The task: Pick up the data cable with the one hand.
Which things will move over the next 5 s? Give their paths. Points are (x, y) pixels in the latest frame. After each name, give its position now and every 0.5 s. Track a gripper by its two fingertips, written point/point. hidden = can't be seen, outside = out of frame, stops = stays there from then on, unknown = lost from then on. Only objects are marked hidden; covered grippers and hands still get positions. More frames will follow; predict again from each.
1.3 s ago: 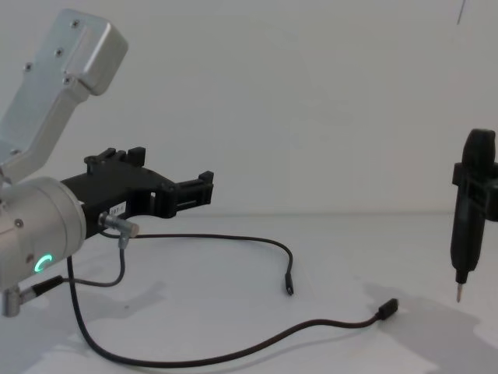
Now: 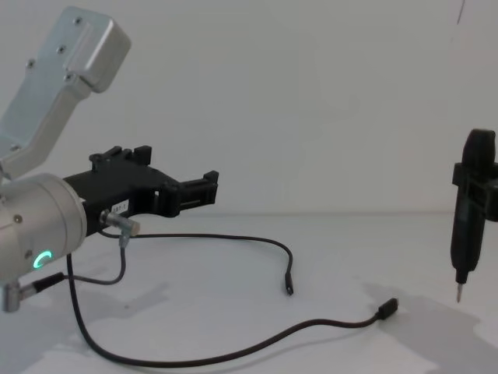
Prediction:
black data cable: (212, 298) (212, 298) (212, 298) (212, 298) (212, 298) (212, 298) (211, 297) (210, 297) (209, 296) (209, 293) (223, 277)
black voltage tester pen: (470, 210) (470, 210) (470, 210) (470, 210) (470, 210) (470, 210) (470, 210) (470, 210) (470, 210) (470, 210) (466, 173)
left gripper: (212, 187)/(144, 157) (231, 188)/(171, 154) (256, 214)/(203, 180) (283, 247)/(237, 212) (302, 277)/(257, 241) (319, 307)/(274, 269) (331, 330)/(289, 293) (324, 328)/(298, 304) (317, 326)/(307, 314) (312, 319)/(309, 315) (335, 276)/(331, 270)
right gripper: (457, 175)/(470, 171) (457, 175)/(470, 171) (457, 175)/(470, 171) (457, 175)/(470, 171) (457, 175)/(470, 171) (457, 175)/(470, 171) (457, 175)/(470, 171) (457, 175)/(470, 171) (457, 175)/(470, 171) (457, 175)/(470, 170) (456, 136)/(469, 132)

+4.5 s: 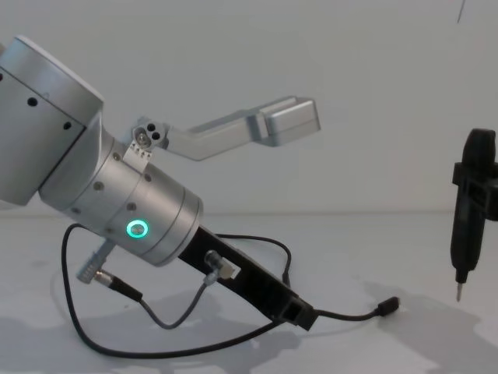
black data cable: (209, 293) (223, 277) (230, 267) (234, 262) stops
black voltage tester pen: (470, 210) (466, 173) (475, 140) (486, 122) (485, 117) (480, 110) (476, 110) stops
left gripper: (312, 319)/(309, 315) (335, 276)/(331, 270) (345, 247)/(340, 241) (350, 236)/(345, 230) (351, 232)/(346, 226) stops
right gripper: (457, 175)/(470, 170) (456, 136)/(469, 132) (465, 102)/(478, 100) (477, 81)/(490, 80) (478, 77)/(491, 76) (474, 70)/(487, 69) (470, 70)/(483, 69) (466, 71)/(479, 70) stops

